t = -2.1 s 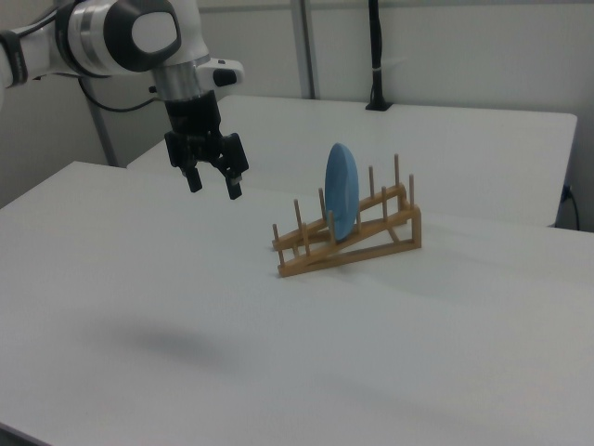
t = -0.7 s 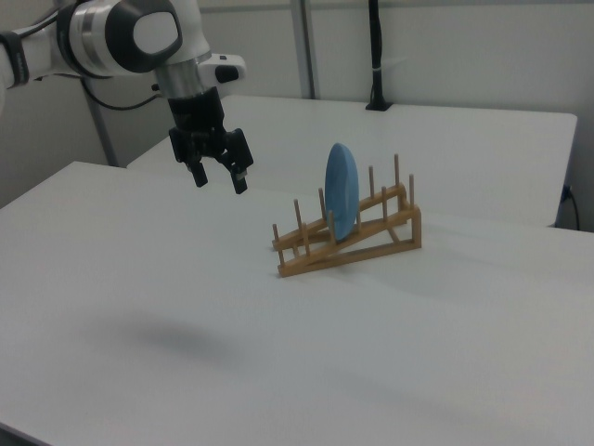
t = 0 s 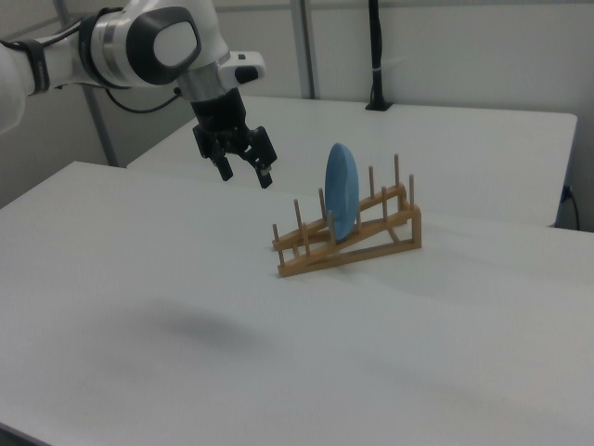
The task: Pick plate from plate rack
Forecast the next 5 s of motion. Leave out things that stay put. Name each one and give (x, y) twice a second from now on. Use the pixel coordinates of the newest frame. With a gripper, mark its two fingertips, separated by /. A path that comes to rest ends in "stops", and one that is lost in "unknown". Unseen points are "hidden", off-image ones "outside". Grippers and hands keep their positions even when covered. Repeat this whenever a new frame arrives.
gripper: (267, 185)/(231, 179) (277, 183)/(242, 177) (284, 180)/(249, 174) (295, 185)/(260, 182) (297, 179)/(263, 175) (302, 168)/(271, 161) (332, 160)/(311, 158) (361, 174)/(343, 174) (364, 180)/(348, 180) (359, 181)/(354, 181) (358, 182)/(356, 182)

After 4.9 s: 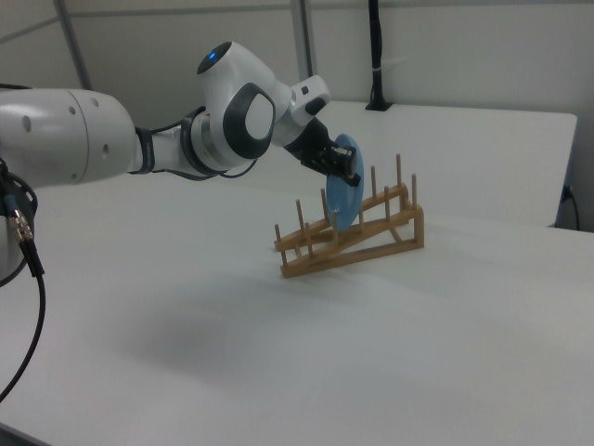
blue plate: (344, 183) (344, 176) (335, 152) (322, 131) (274, 189) (227, 247) (196, 289) (193, 305) (191, 321) (189, 330) (189, 330)
gripper: (357, 182)/(356, 182) (359, 176)/(357, 176) (357, 139)/(355, 140) (345, 133)/(344, 133) (306, 178)/(305, 177) (269, 233)/(267, 233) (244, 297)/(242, 296) (243, 328)/(239, 327) (266, 313)/(233, 307) (273, 256)/(228, 254) (247, 205)/(206, 202)

